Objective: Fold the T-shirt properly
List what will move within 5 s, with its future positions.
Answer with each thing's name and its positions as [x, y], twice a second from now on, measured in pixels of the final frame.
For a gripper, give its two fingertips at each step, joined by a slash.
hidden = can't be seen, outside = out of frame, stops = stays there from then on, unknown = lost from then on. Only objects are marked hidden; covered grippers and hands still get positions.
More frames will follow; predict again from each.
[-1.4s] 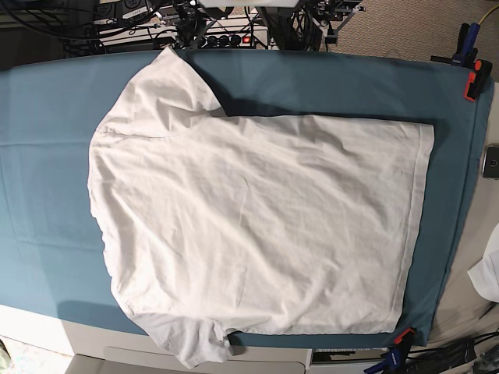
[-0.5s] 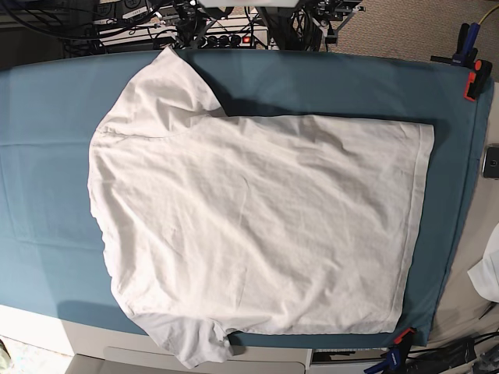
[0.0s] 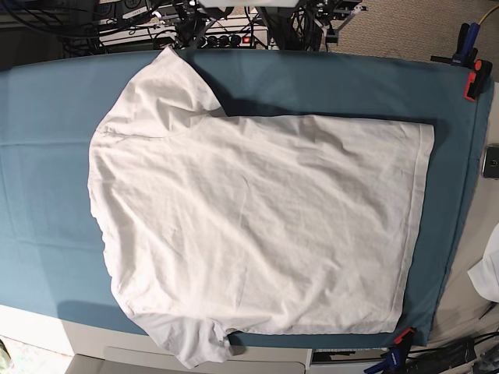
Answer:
robot's left gripper: [329, 14]/[329, 13] outside [382, 4]/[382, 4] [370, 16]/[370, 15] [381, 19]/[374, 11] [392, 29]/[373, 11] [420, 85]/[398, 73] [483, 162]/[465, 162] [467, 129]/[456, 132] [427, 136]/[414, 136] [423, 133]/[422, 133]
robot's right gripper: [200, 26]/[200, 26] outside [80, 32]/[80, 32] [82, 55]/[82, 55] [108, 73]/[107, 70] [159, 86]/[157, 82] [169, 82]/[169, 82] [169, 82]/[169, 82] [168, 84]/[168, 84] [169, 84]/[168, 84] [169, 80]/[169, 80]

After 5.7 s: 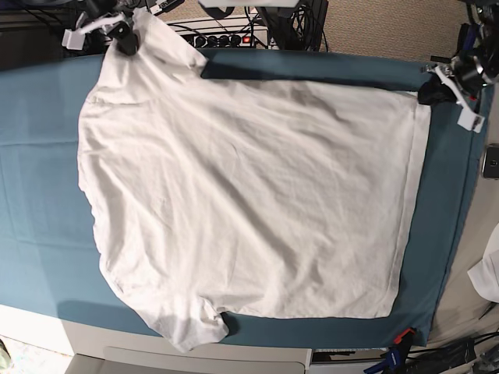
white T-shirt: [242, 191] [241, 178] [239, 167] [238, 163] [237, 160] [235, 157] [236, 171] [236, 182] [236, 185] stops
robot's left gripper: [424, 105]/[423, 105] [428, 92]/[426, 92] [420, 69]/[419, 68] [414, 51]/[413, 51] [410, 48]/[409, 48] [403, 79]/[401, 78] [396, 116]/[394, 115] [409, 119]/[407, 119] [414, 120]/[413, 120] stops
robot's right gripper: [139, 46]/[139, 46] [139, 27]/[138, 26] [141, 11]/[141, 11] outside [124, 0]/[124, 0] [123, 59]/[122, 59] [134, 118]/[133, 118] [120, 137]/[120, 137] [112, 145]/[111, 145] [113, 151]/[112, 151] [121, 149]/[120, 149]

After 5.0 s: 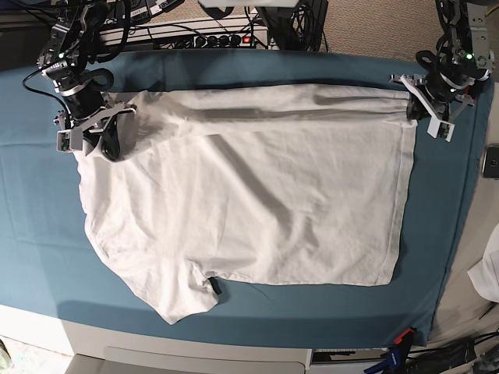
white T-shirt: [236, 187] [236, 187] [236, 187] [236, 187] [236, 187] [236, 187] [236, 187] [236, 187] [236, 187] [237, 185] [242, 172]
robot's left gripper: [414, 120]/[413, 120] [424, 123]/[405, 118] [446, 127]/[427, 124] [447, 123]/[429, 120] [443, 121]/[425, 117] [443, 121]/[426, 117] [441, 117]/[424, 113] [429, 102]/[412, 99] [407, 112]/[390, 110] [399, 104]/[396, 104] [422, 93]/[419, 93]
robot's right gripper: [121, 149]/[120, 149] [125, 154]/[111, 155] [81, 147]/[68, 144] [41, 99]/[33, 91] [68, 89]/[63, 81] [92, 101]/[87, 95] [94, 98]/[93, 97] [92, 100]/[90, 99] [91, 100]/[90, 99] [93, 94]/[92, 93] [84, 72]/[83, 71]

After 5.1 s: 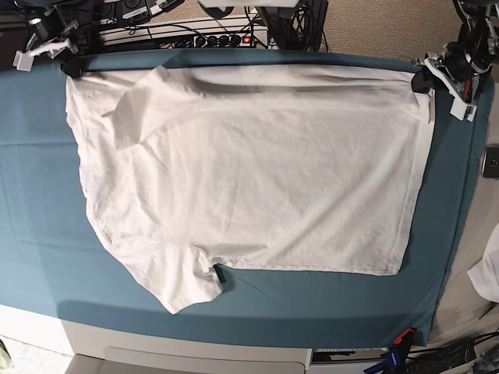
white T-shirt: [243, 170] [243, 165] [243, 161] stops
robot's left gripper: [422, 93]/[420, 93] [421, 84]/[419, 84] [429, 85]/[413, 82] [451, 90]/[433, 86] outside/[491, 182] [447, 267]/[431, 268] [429, 244]/[414, 250] [398, 248]/[383, 253] [391, 250]/[390, 250] [392, 261]/[391, 262] [391, 262]/[390, 262]
robot's right gripper: [82, 69]/[81, 68] [82, 56]/[81, 55] [80, 56]/[74, 52] [40, 66]/[33, 61] outside [98, 230]/[85, 229] [119, 237]/[106, 236] [119, 236]/[107, 235] [116, 234]/[103, 234] [96, 218]/[80, 215] [109, 222]/[94, 218]

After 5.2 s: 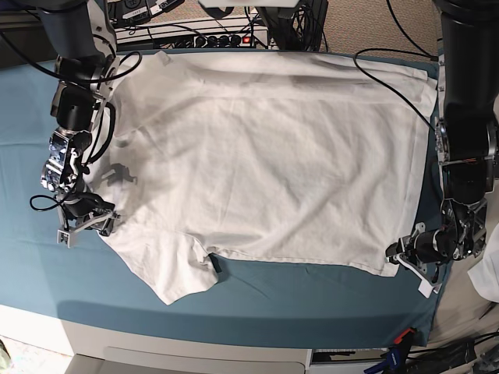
white T-shirt: [243, 161] [244, 160] [245, 160] [243, 157] [242, 149] [241, 138] [240, 131] [241, 129] [239, 123] [239, 118] [239, 118]
robot's left gripper: [391, 262]/[390, 262] [391, 258]/[390, 258] [380, 257]/[379, 257] [400, 250]/[400, 251] [406, 224]/[405, 224] [404, 199]/[403, 199] [415, 202]/[415, 202] [417, 186]/[416, 186] [410, 168]/[409, 168] [411, 155]/[406, 155] [446, 183]/[441, 185]
robot's right gripper: [115, 225]/[100, 220] [112, 224]/[110, 223] [118, 219]/[117, 219] [106, 204]/[104, 204] [100, 190]/[99, 191] [86, 177]/[84, 177] [77, 163]/[76, 162] [75, 158]/[74, 157] [70, 137]/[69, 136] [81, 135]/[75, 132] [47, 170]/[40, 166]

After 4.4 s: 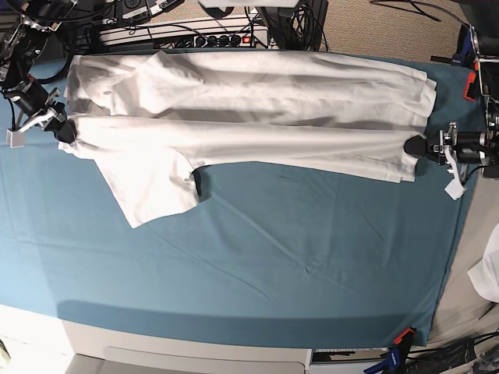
white T-shirt: [239, 118] [239, 118] [239, 118] [239, 118] [239, 118] [239, 118] [242, 116] [247, 111] stops
robot's left gripper: [409, 154]/[408, 154] [439, 179]/[434, 180] [445, 184]/[441, 186] [445, 184]/[441, 186] [445, 184]/[441, 186] [445, 184]/[441, 186] [446, 184]/[441, 186] [445, 184]/[441, 186] [445, 184]/[441, 186] [445, 184]/[441, 186] [460, 167]/[453, 169]
robot's right gripper: [78, 135]/[76, 134] [50, 158]/[44, 155] [85, 207]/[76, 207] [127, 212]/[122, 207] [143, 207]/[136, 203] [142, 201]/[141, 201] [141, 172]/[140, 172] [159, 104]/[158, 105] [178, 93]/[177, 94] [195, 89]/[180, 98] [133, 121]/[111, 128]

